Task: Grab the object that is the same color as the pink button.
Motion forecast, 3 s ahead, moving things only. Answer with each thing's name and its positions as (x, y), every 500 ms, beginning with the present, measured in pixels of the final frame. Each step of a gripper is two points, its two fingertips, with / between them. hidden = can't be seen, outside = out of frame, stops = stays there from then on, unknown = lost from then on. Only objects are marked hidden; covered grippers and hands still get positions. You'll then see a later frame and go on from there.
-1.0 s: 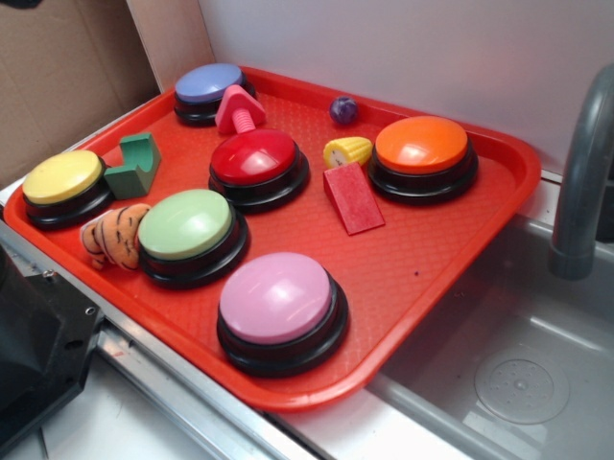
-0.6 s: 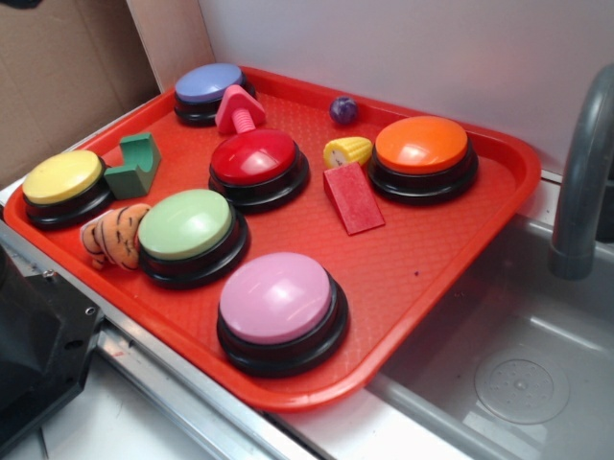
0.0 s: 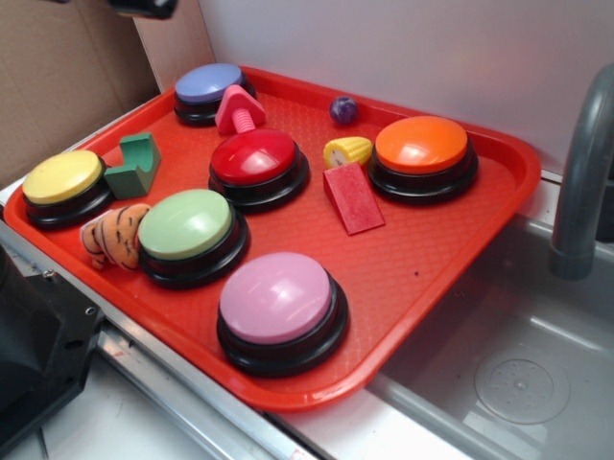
pink toy screw: (240, 113) (240, 113) (240, 113) (238, 113) (231, 114) (223, 117) (205, 94)
robot's right gripper: outside/(151, 10) (132, 26)/(214, 15) (173, 80)/(242, 65) (195, 130)/(257, 117) (198, 142)/(258, 127) (215, 141)/(248, 133) (201, 116)/(234, 113)

